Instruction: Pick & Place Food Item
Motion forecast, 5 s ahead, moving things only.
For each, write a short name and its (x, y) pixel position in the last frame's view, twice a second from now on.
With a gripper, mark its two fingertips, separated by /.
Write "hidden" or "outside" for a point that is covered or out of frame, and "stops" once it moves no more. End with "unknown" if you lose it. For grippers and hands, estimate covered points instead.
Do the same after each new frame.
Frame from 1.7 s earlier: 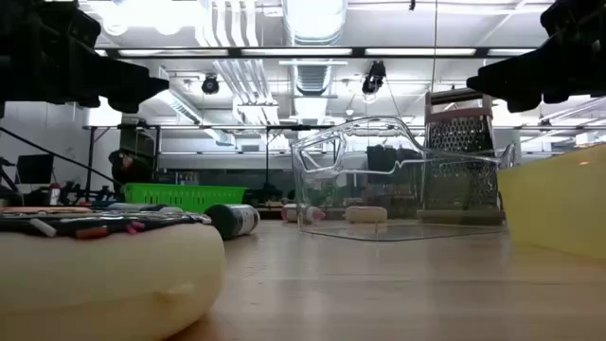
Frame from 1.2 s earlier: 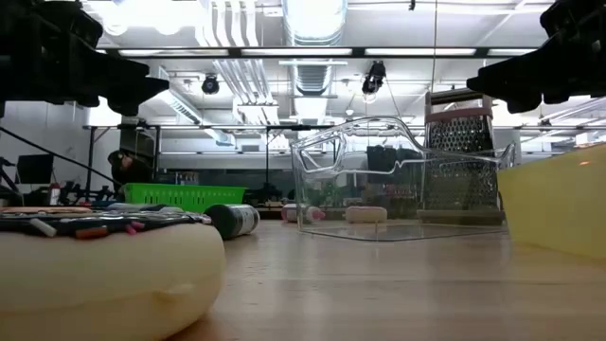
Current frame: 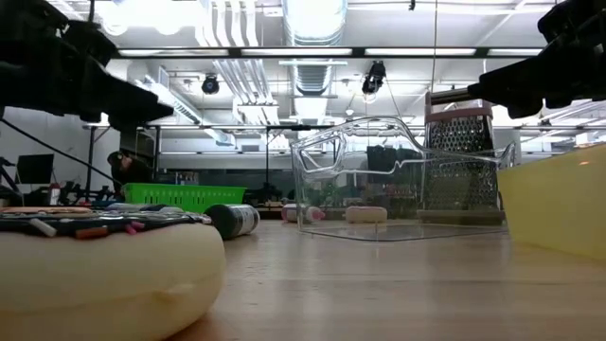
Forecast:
orange frosted donut: (42, 224) (42, 224) (42, 224) (42, 224) (42, 224) (42, 224) (42, 224) (42, 224) (40, 224) (31, 217) (100, 157)
robot's left gripper: (173, 115)/(157, 103) (154, 132)/(135, 117) (155, 134)/(135, 120) (157, 132)/(136, 118) (132, 151)/(108, 132) (103, 174)/(77, 150) (80, 192)/(51, 166) (72, 219)/(48, 208) (72, 237)/(52, 232) (47, 234)/(46, 234) (102, 174)/(101, 174)
robot's right gripper: (479, 82)/(468, 92) (479, 86)/(468, 95) (479, 85)/(468, 94) (519, 59)/(496, 73) (528, 51)/(502, 67) (527, 53)/(501, 69) (527, 53)/(501, 69) (527, 54)/(501, 70) (527, 55)/(502, 71) stops

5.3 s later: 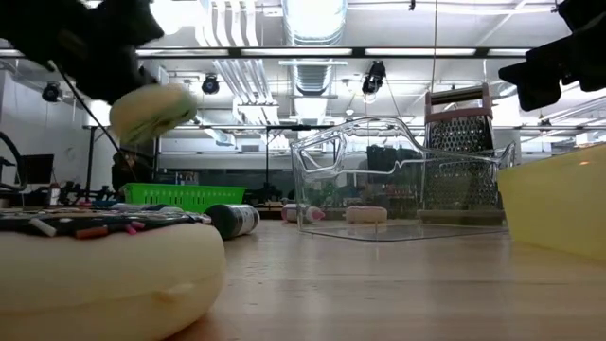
orange frosted donut: (153, 113) (241, 61) (308, 72) (308, 79) (309, 86) (276, 103) (221, 132) (198, 164) (187, 175) (183, 178) (183, 179)
robot's left gripper: (178, 117)/(178, 116) (257, 63)/(257, 63) (315, 73)/(315, 73) (316, 83)/(316, 83) (315, 86)/(315, 86) (286, 106)/(286, 106) (224, 134)/(224, 134) (201, 165)/(201, 165) (191, 179)/(191, 179) (187, 184)/(187, 184) (187, 185)/(187, 185)

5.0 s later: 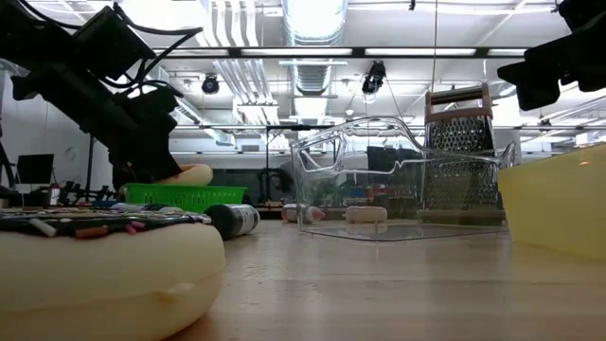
orange frosted donut: (183, 179) (182, 180) (182, 181) (181, 183) (183, 183) (200, 196) stops
robot's left gripper: (187, 185)/(187, 185) (186, 185)/(186, 185) (185, 187)/(185, 187) (184, 188)/(185, 188) (183, 187)/(188, 187) (189, 174)/(199, 174) (214, 144)/(222, 144) (244, 95)/(246, 90) (247, 88)/(247, 82) (242, 99)/(241, 94) (239, 102)/(238, 97)
robot's right gripper: (526, 59)/(500, 75) (526, 59)/(500, 75) (526, 59)/(500, 75) (526, 59)/(500, 74) (526, 59)/(500, 75) (526, 59)/(500, 75) (525, 59)/(500, 75) (507, 39)/(488, 54) (437, 42)/(431, 51) (344, 89)/(345, 92) (328, 135)/(330, 139)

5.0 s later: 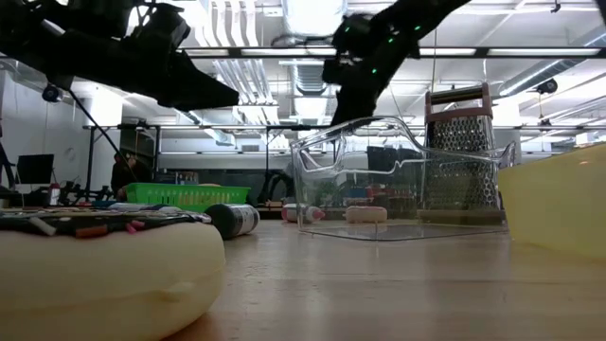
pink frosted donut: (366, 214) (366, 214) (366, 214) (366, 214) (366, 214) (364, 210) (351, 170) (298, 120) (271, 111) (262, 105) (257, 101)
robot's left gripper: (239, 102)/(238, 97) (239, 103)/(238, 98) (239, 101)/(238, 96) (239, 101)/(238, 96) (240, 101)/(238, 96) (239, 102)/(238, 96) (237, 107)/(236, 103) (237, 92)/(242, 82) (231, 94)/(240, 77) (233, 106)/(242, 88) (240, 92)/(247, 71)
robot's right gripper: (328, 135)/(330, 139) (352, 167)/(355, 171) (358, 192)/(361, 195) (361, 202)/(363, 204) (366, 216)/(367, 217) (366, 215)/(366, 215) (345, 167)/(345, 167) (290, 114)/(290, 114) (266, 114)/(266, 113) (262, 111)/(262, 111) (255, 105)/(255, 105)

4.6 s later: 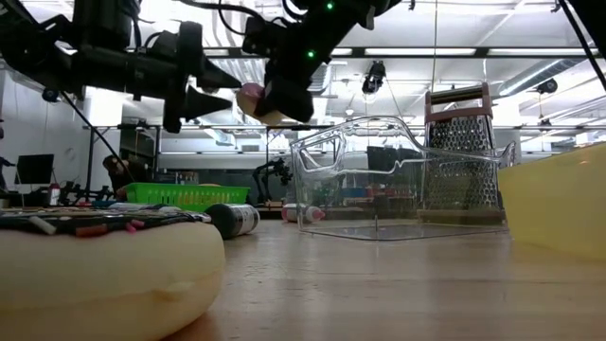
pink frosted donut: (260, 103) (257, 100) (253, 97) (252, 96) (254, 97) (252, 103) (244, 125) (230, 130) (221, 132) (218, 141) (205, 157)
robot's left gripper: (234, 103)/(242, 84) (241, 92)/(248, 71) (243, 90)/(247, 78) (245, 83)/(246, 83) (245, 84)/(245, 84) (244, 91)/(244, 91) (238, 110)/(239, 110) (219, 120)/(219, 120) (214, 119)/(214, 118) (211, 130)/(211, 129) (199, 142)/(199, 142)
robot's right gripper: (258, 110)/(259, 109) (254, 104)/(255, 104) (251, 101)/(251, 101) (248, 101)/(248, 101) (252, 108)/(253, 103) (250, 97)/(253, 86) (262, 70)/(265, 65) outside outside (460, 32)/(438, 48) (469, 50)/(447, 66)

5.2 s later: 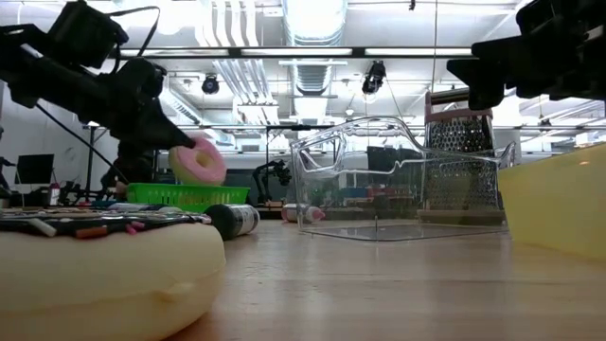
pink frosted donut: (198, 164) (185, 181) (186, 184) (182, 189) stops
robot's left gripper: (192, 149)/(192, 149) (179, 170)/(179, 170) (175, 176)/(178, 172) (174, 176)/(180, 170) (184, 150)/(187, 138) (169, 123)/(144, 98) (135, 111)/(81, 72) (157, 147)/(110, 98) (151, 129)/(69, 48) (164, 167)/(82, 104) (173, 197)/(79, 144)
robot's right gripper: (469, 51)/(447, 66) (469, 51)/(447, 66) (469, 51)/(447, 66) (469, 51)/(447, 66) (469, 51)/(447, 66) (465, 57)/(443, 73) (421, 62)/(399, 77) (423, 45)/(395, 63) (447, 40)/(416, 57) (455, 30)/(422, 49) (459, 26)/(425, 46)

